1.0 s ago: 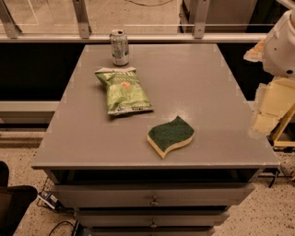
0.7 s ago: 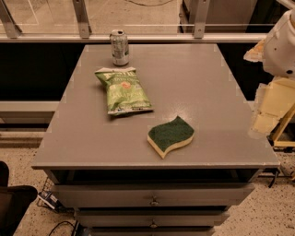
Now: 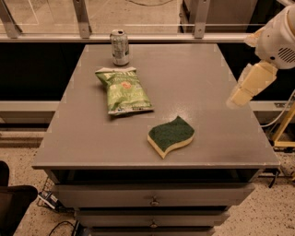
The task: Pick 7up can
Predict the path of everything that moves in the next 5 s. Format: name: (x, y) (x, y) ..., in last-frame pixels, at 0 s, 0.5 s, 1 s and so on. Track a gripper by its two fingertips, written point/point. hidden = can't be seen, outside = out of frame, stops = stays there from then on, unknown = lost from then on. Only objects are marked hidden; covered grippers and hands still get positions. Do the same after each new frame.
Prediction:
robot gripper: (231, 106)/(232, 94) (215, 86)/(218, 77) (200, 71)/(204, 64) (189, 66)/(195, 59) (183, 62)/(188, 55) (181, 62)/(187, 55) (174, 59)/(180, 52) (166, 55)/(172, 49) (155, 51)/(161, 45) (143, 45)/(150, 39) (135, 43)/(142, 38)

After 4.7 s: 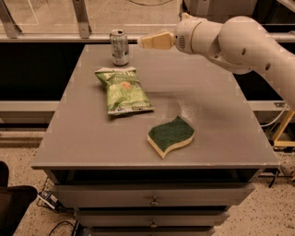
robot gripper: (139, 43)/(146, 37) (134, 44)/(140, 38) (128, 44)/(135, 39) (124, 46)/(129, 41) (120, 49)/(125, 43) (116, 52)/(121, 44) (110, 53)/(115, 44) (104, 53)/(111, 44) (103, 49)/(111, 41) (104, 45)/(111, 39) (104, 45)/(110, 38)

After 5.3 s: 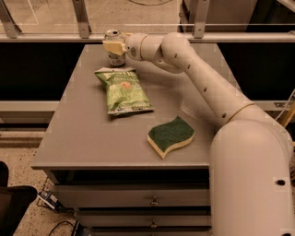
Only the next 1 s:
silver 7up can: (115, 48) (116, 47) (119, 41)
robot gripper: (104, 45)/(110, 38) (104, 43)/(110, 36) (106, 37)/(112, 30)

